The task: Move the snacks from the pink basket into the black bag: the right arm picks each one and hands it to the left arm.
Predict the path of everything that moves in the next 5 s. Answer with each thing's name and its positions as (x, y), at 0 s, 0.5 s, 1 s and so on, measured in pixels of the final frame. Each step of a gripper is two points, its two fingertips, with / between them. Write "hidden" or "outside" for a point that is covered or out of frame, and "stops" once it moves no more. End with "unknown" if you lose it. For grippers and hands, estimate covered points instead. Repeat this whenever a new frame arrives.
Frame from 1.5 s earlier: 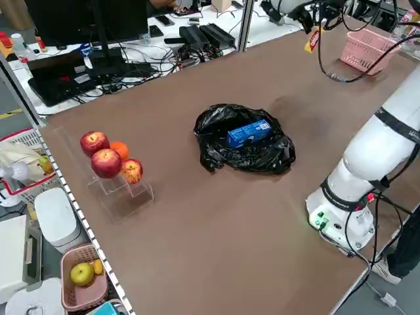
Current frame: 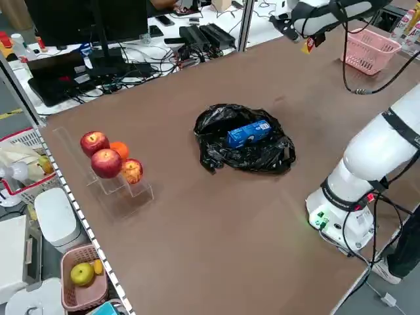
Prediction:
yellow wafer box: (308, 43) (307, 43) (306, 43) (305, 43) (303, 44) (301, 44) (280, 56) (259, 68) (253, 77) (246, 87) (240, 96)
left gripper: (297, 42)/(304, 34) (298, 42)/(305, 35) (299, 42)/(306, 36) (300, 43)/(306, 37) (299, 43)/(305, 38) (298, 43)/(304, 39) (277, 55)/(282, 51) (257, 68)/(260, 62) (245, 80)/(249, 73) (234, 93)/(238, 85) (223, 105)/(228, 97)
right gripper: (310, 41)/(317, 46) (310, 41)/(317, 45) (309, 40)/(317, 43) (308, 39)/(316, 43) (307, 39)/(314, 43) (305, 39)/(312, 44) (310, 22)/(317, 26) (315, 5)/(322, 8) outside outside outside

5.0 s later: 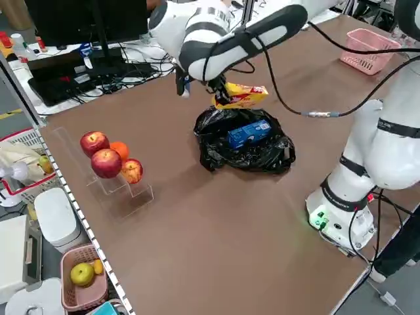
yellow wafer box: (240, 96) (240, 104) (241, 112) (240, 112) (237, 110) (235, 114) (232, 118) (230, 123) stops
left gripper: (223, 105)/(228, 97) (223, 113)/(228, 105) (224, 121)/(228, 113) (222, 120)/(227, 111) (219, 118)/(226, 107) (216, 105)/(220, 96) (214, 90)/(213, 83) (211, 75)/(206, 70) (217, 49)/(213, 44) (223, 22)/(220, 17) (228, 14)/(226, 9)

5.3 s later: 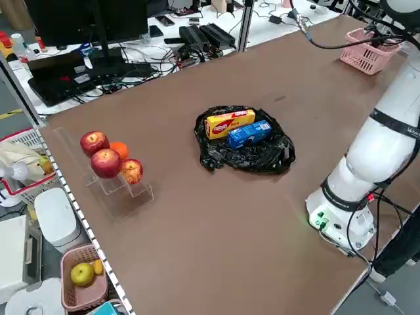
left gripper: (231, 12)/(228, 7) (229, 15)/(226, 10) (227, 18)/(224, 13) (228, 21)/(226, 16) (230, 24)/(228, 18) stops

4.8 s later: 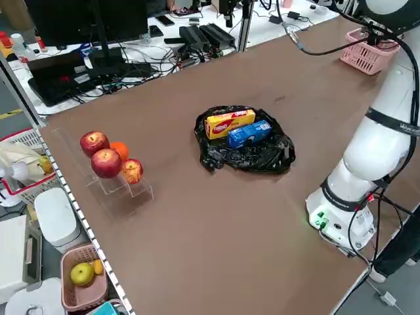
teal snack packet: hidden hidden hidden hidden hidden hidden hidden (371, 41) (373, 31) (369, 26) (363, 24)
left gripper: (230, 27)/(227, 20) (230, 27)/(227, 20) (229, 27)/(227, 20) (228, 27)/(226, 21) (228, 27)/(225, 21) (227, 27)/(225, 20) (227, 26)/(224, 19) (227, 24)/(225, 18) (229, 22)/(226, 16) (232, 20)/(230, 14) (237, 18)/(234, 12)
right gripper: (369, 45)/(379, 45) (369, 45)/(379, 45) (369, 45)/(378, 45) (368, 44)/(375, 44) (367, 44)/(372, 43) (366, 43)/(371, 43) (365, 42)/(370, 42) (366, 37)/(370, 38) (369, 27)/(374, 28) (367, 21)/(372, 22) (362, 18)/(366, 20)

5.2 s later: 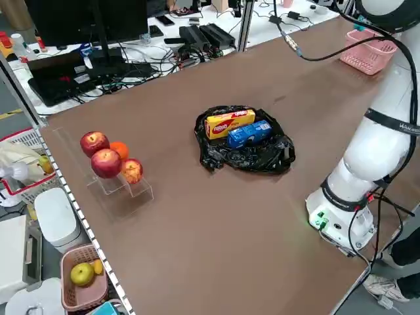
teal snack packet: (360, 23) (352, 23) (343, 23) (334, 25) (325, 30) (319, 33) (314, 36) stops
left gripper: (238, 17)/(236, 11) (247, 17)/(244, 11) (255, 17)/(253, 11) (269, 18)/(271, 13) (289, 21)/(297, 19) (293, 25)/(303, 21) (297, 29)/(309, 24) (298, 33)/(311, 27) (301, 35)/(312, 29) (303, 36)/(314, 31) (306, 37)/(315, 34)
right gripper: (360, 17)/(364, 19) (353, 17)/(357, 20) (345, 18)/(350, 20) (338, 19)/(342, 22) (329, 23)/(334, 26) (323, 27)/(328, 29) (319, 30)/(324, 32) (318, 31)/(324, 33) stops

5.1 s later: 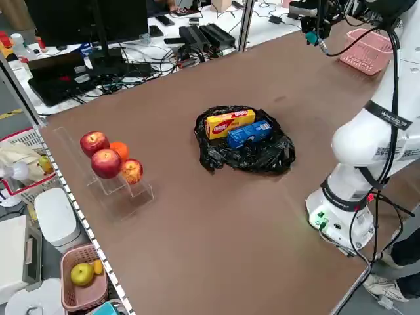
teal snack packet: (313, 37) (311, 37) (299, 42) (285, 49) (271, 58) (261, 81) (252, 104) (244, 123) (243, 128) (242, 133) (242, 133)
left gripper: (306, 37)/(316, 34) (306, 43)/(314, 43) (294, 50)/(301, 50) (277, 57)/(284, 57) (263, 67)/(269, 67) (255, 88)/(261, 89) (248, 109)/(253, 111) (241, 122)/(246, 125) (237, 101)/(244, 107) (233, 79)/(243, 89) outside
right gripper: (318, 33)/(324, 35) (317, 32)/(325, 36) (317, 30)/(327, 33) (317, 26)/(329, 30) (320, 23)/(333, 27) (329, 19)/(341, 24) (339, 16)/(349, 21) (346, 13)/(355, 18) outside outside outside

